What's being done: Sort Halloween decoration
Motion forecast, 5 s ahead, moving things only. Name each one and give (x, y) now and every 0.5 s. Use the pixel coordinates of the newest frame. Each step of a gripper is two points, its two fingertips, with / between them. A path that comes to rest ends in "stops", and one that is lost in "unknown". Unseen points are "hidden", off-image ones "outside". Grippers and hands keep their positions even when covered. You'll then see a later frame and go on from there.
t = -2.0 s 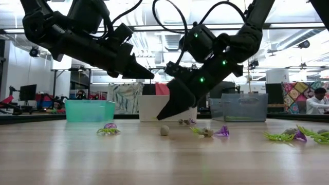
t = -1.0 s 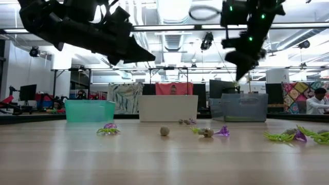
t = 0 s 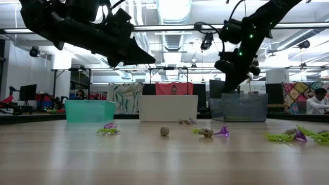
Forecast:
small toy skull: (187, 122) (187, 122) (187, 122) (187, 122) (187, 122) (187, 122) (187, 122) hidden hidden (158, 80) hidden
robot's left gripper: (154, 61)/(154, 61) (152, 65)/(152, 65) (152, 65)/(152, 65) (135, 49)/(135, 49) (133, 50)/(133, 50) (134, 52)/(134, 52) stops
robot's right gripper: (226, 88)/(230, 88) (216, 63)/(219, 64) (210, 66)/(212, 68) (202, 82)/(204, 84) (192, 105)/(192, 105) (186, 116)/(186, 115) (186, 119)/(186, 116) (188, 127)/(188, 125) (185, 122)/(185, 122) (159, 80)/(160, 80) (171, 89)/(171, 89)

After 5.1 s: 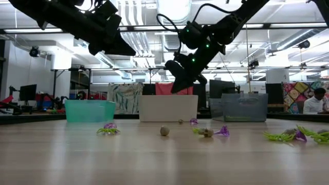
robot's left gripper: (134, 54)/(134, 54) (134, 54)/(134, 54) (134, 54)/(134, 54) (135, 54)/(135, 54) (135, 54)/(135, 54) (137, 52)/(137, 52) (146, 40)/(146, 40) (171, 56)/(171, 56) (193, 101)/(193, 101) (191, 115)/(191, 115) (190, 125)/(190, 125)
robot's right gripper: (173, 91)/(174, 91) (171, 90)/(174, 91) (166, 75)/(169, 76) (185, 53)/(185, 56) (251, 64)/(250, 68) (223, 66)/(218, 68) (225, 93)/(226, 95) (236, 93)/(237, 97) (233, 108)/(235, 111) (221, 122)/(223, 125) (211, 115)/(213, 118)

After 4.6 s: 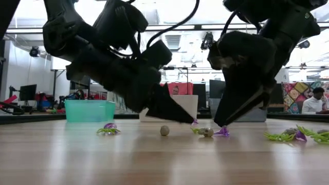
robot's left gripper: (191, 119)/(191, 119) (190, 129)/(190, 129) (189, 131)/(189, 131) (198, 116)/(198, 116) (200, 131)/(200, 131) (198, 132)/(198, 132) (198, 127)/(198, 127) (193, 111)/(193, 111) (173, 61)/(173, 61) (145, 35)/(145, 35) (172, 77)/(172, 77)
robot's right gripper: (218, 120)/(221, 123) (209, 113)/(210, 116) (214, 119)/(210, 115) (218, 120)/(214, 119) (220, 128)/(216, 125) (214, 129)/(211, 125) (213, 138)/(211, 135) (210, 135)/(210, 135) (203, 117)/(202, 117) (199, 109)/(199, 109) (222, 107)/(222, 107)

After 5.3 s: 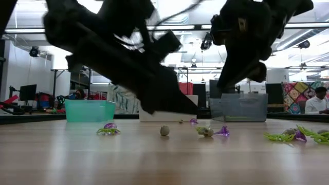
green toy spider: (203, 129) (203, 129) (201, 127) (201, 127) (201, 128) (201, 128) (207, 116) (216, 101) (224, 86) (235, 93) (242, 100)
robot's left gripper: (197, 111)/(197, 111) (195, 126)/(195, 126) (193, 129)/(193, 129) (192, 129)/(192, 129) (192, 130)/(192, 130) (193, 128)/(193, 128) (178, 110)/(178, 110) (162, 59)/(162, 59) (152, 30)/(152, 30) stops
robot's right gripper: (221, 87)/(221, 87) (216, 106)/(217, 107) (205, 109)/(213, 115) (201, 122)/(210, 127) (201, 124)/(204, 126) (202, 124)/(202, 124) (199, 112)/(199, 112) (190, 81)/(190, 81) (216, 76)/(217, 76) (241, 97)/(241, 97) (240, 97)/(242, 97)

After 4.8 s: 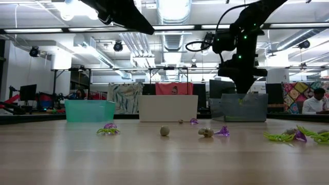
green toy spider: (108, 131) (108, 131) (108, 131) (108, 131) (108, 131) (108, 131) (108, 131) (108, 131) (114, 131) (139, 130) (141, 131)
purple plastic ring: (111, 127) (111, 127) (111, 127) (111, 127) (111, 127) (110, 127) (110, 127) (110, 127) (100, 127) (75, 127) (52, 127)
robot's left gripper: (152, 32)/(152, 32) (152, 33)/(152, 33) (136, 53)/(136, 53) (116, 69)/(116, 69) (105, 85)/(105, 85) (123, 104)/(119, 105) (120, 108)/(112, 109) (115, 117)/(110, 118) (115, 128)/(112, 129) (113, 127)/(112, 127) (90, 115)/(89, 115)
robot's right gripper: (241, 97)/(241, 97) (239, 96)/(243, 96) (226, 63)/(229, 65) (222, 28)/(222, 31) (222, 38)/(220, 41) (218, 48)/(216, 51) (217, 48)/(216, 51) (217, 47)/(216, 50) stops

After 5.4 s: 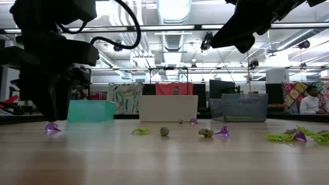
purple plastic ring: (52, 127) (52, 127) (53, 127) (61, 127) hidden hidden hidden hidden hidden hidden hidden
robot's left gripper: (63, 119)/(55, 121) (55, 125)/(43, 128) (58, 129)/(51, 131) (58, 129)/(56, 130) (58, 128)/(58, 128) (71, 94)/(71, 94) (92, 71)/(92, 71) (83, 95)/(83, 95) (83, 104)/(83, 105) (88, 101)/(90, 102) (122, 68)/(124, 67)
robot's right gripper: (213, 42)/(213, 45) (213, 42)/(213, 45) (213, 42)/(212, 45) (213, 42)/(212, 45) (213, 42)/(212, 45) (213, 42)/(212, 45) (213, 41)/(212, 44) (213, 41)/(212, 44) (214, 45)/(214, 47) (211, 48)/(211, 50) (202, 57)/(204, 58)

